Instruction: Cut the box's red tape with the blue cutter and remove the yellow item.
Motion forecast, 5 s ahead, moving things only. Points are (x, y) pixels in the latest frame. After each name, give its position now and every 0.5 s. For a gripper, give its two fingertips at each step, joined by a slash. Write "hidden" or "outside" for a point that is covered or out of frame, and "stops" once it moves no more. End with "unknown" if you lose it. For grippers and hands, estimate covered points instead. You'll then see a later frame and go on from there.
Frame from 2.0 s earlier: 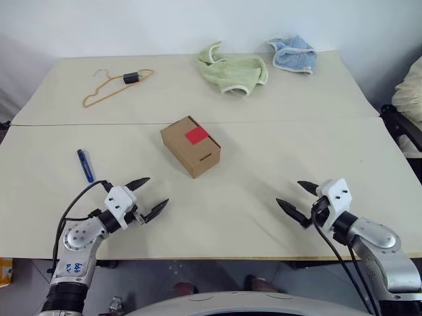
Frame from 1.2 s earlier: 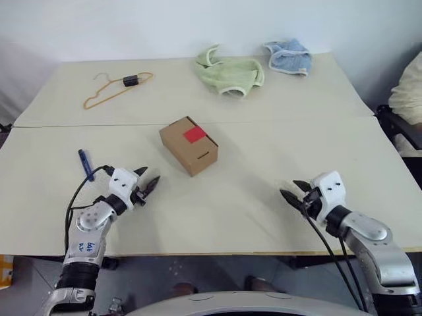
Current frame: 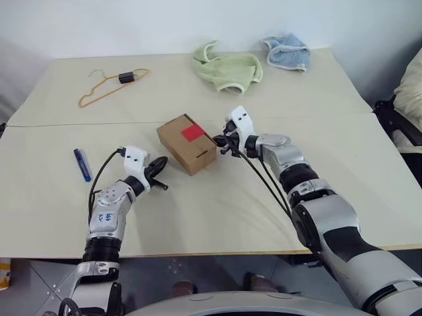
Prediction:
cardboard box with red tape: (187, 144) (195, 152) (222, 171) (239, 182) (241, 182) (243, 183) (247, 186) (248, 188) (245, 186) stops
left gripper: (166, 157)/(167, 159) (177, 164)/(179, 167) (208, 189)/(208, 192) (222, 199)/(222, 202) (210, 165)/(210, 167) (214, 155)/(215, 158) (218, 162)/(218, 165) (220, 167)/(220, 170) (207, 150)/(212, 157) (193, 133)/(203, 143) (147, 125)/(171, 136)
right gripper: (212, 140)/(213, 137) (216, 161)/(217, 157) (247, 174)/(247, 171) (262, 180)/(264, 177) (286, 203)/(288, 201) (286, 207)/(288, 205) (282, 205)/(283, 202) (276, 202)/(278, 199) (305, 176)/(310, 171) (328, 151)/(338, 142) (278, 142)/(296, 120)

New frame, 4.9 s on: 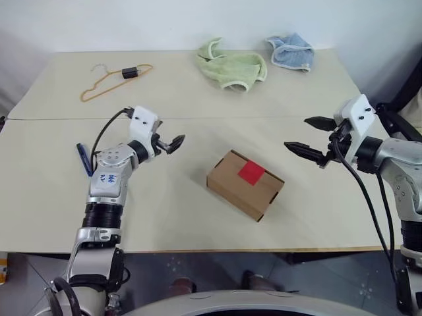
cardboard box with red tape: (245, 185) (245, 185) (245, 185) (244, 185) (242, 185) (239, 184) (238, 184) (239, 184) (237, 184) (236, 184) (234, 184)
blue cutter: (84, 161) hidden hidden hidden hidden hidden (78, 165) (100, 166) (146, 192) (168, 215) (164, 219)
left gripper: (162, 122)/(185, 135) (84, 139)/(117, 141) (62, 149)/(90, 149) (75, 162)/(98, 161) (79, 166)/(91, 164) (79, 170)/(86, 169) (78, 174)/(84, 172) (97, 175)/(103, 176) (136, 198)/(139, 202) (154, 213)/(154, 220) (152, 215)/(152, 223)
right gripper: (284, 143)/(304, 120) (255, 140)/(266, 116) (251, 148)/(261, 124) (250, 147)/(260, 121) (251, 147)/(259, 121) (252, 147)/(260, 120) (252, 147)/(261, 120) (254, 146)/(263, 119) (252, 158)/(263, 129) (224, 185)/(227, 173) (187, 214)/(186, 206)

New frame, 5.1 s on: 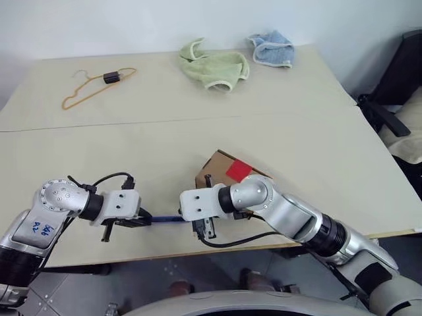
left gripper: (152, 216)/(151, 224) (148, 219)/(146, 228) (147, 221)/(146, 229) (147, 221)/(146, 229) (147, 222)/(146, 230) (147, 222)/(146, 230) (146, 223)/(145, 230) (147, 223)/(146, 230) (148, 223)/(146, 231) (149, 222)/(147, 231) (151, 221)/(150, 229)
right gripper: (180, 220)/(179, 211) (183, 224)/(182, 217) (176, 226)/(175, 221) (178, 226)/(177, 221) (175, 228)/(174, 222) (173, 229)/(172, 224) (179, 224)/(179, 220) (178, 226)/(177, 222) (172, 226)/(171, 222) (169, 221)/(168, 217) (170, 206)/(170, 204)

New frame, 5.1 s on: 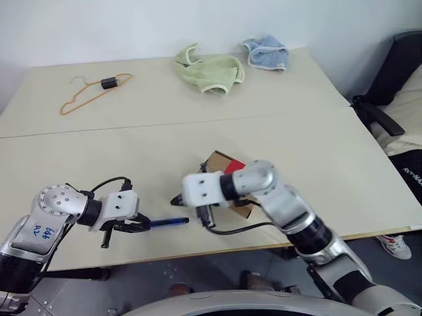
blue cutter: (163, 223) (171, 155) (189, 129) (197, 128) (202, 128) (211, 123) (234, 106) (260, 110) (267, 127) (254, 150) (251, 148)
left gripper: (151, 221)/(150, 229) (160, 157)/(162, 164) (176, 130)/(179, 138) (181, 124)/(186, 137) (180, 120)/(187, 138) (169, 116)/(181, 138) (146, 115)/(164, 136) (201, 138)/(212, 154) (208, 169)/(208, 171) (214, 178)/(214, 181) (215, 179)/(215, 181)
right gripper: (170, 203)/(171, 201) (210, 148)/(216, 133) (217, 115)/(233, 96) (212, 119)/(223, 105) (212, 124)/(218, 114) (217, 123)/(218, 118) (242, 107)/(243, 101) (268, 112)/(269, 107) (273, 129)/(274, 124) (257, 152)/(258, 147) (255, 150)/(255, 144)

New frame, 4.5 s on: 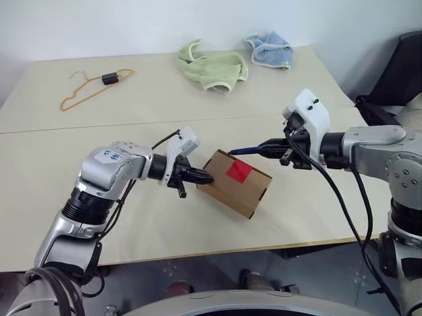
cardboard box with red tape: (234, 184) (234, 184) (234, 184) (234, 184) (234, 184) (237, 184) (237, 184) (237, 184) (238, 185) (240, 189) (241, 191)
blue cutter: (254, 150) (251, 148) (249, 146) (251, 149) (256, 154) (258, 153) (262, 154) (265, 156) (274, 161) (281, 167) (284, 171)
left gripper: (214, 178)/(214, 181) (215, 179)/(215, 181) (215, 179)/(215, 182) (216, 179)/(216, 181) (216, 178)/(216, 181) (218, 178)/(218, 180) (219, 178)/(219, 180) (219, 178)/(219, 181) (220, 178)/(220, 181) (220, 177)/(220, 180) (224, 176)/(224, 179)
right gripper: (257, 152)/(258, 147) (255, 150)/(255, 144) (252, 147)/(253, 142) (254, 151)/(254, 145) (257, 156)/(257, 151) (260, 155)/(260, 150) (265, 156)/(265, 150) (267, 159)/(268, 153) (277, 163)/(277, 157) (284, 169)/(286, 162) (288, 173)/(289, 167)

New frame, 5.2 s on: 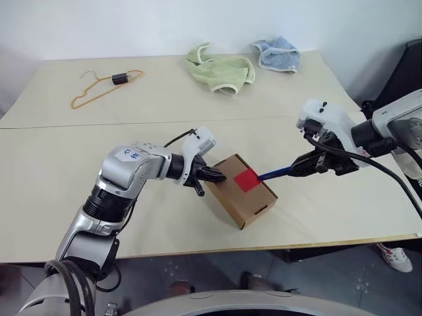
blue cutter: (284, 172) (294, 163) (304, 154) (316, 152) (318, 166) (315, 174) (317, 175) (319, 175) (318, 174) hidden hidden
left gripper: (226, 176)/(226, 179) (227, 176)/(226, 179) (227, 176)/(227, 179) (229, 175)/(229, 178) (230, 175)/(230, 178) (225, 172)/(224, 175) (202, 175)/(201, 177) (199, 181)/(199, 184) (216, 188)/(216, 190) (217, 171)/(216, 173) (217, 151)/(216, 153)
right gripper: (288, 174)/(289, 168) (301, 166)/(304, 158) (314, 158)/(319, 149) (322, 159)/(328, 151) (317, 177)/(329, 171) (316, 172)/(340, 159) (300, 167)/(313, 158) (278, 178)/(279, 175) (263, 191)/(263, 187) (266, 184)/(271, 177) (272, 177)/(284, 165)

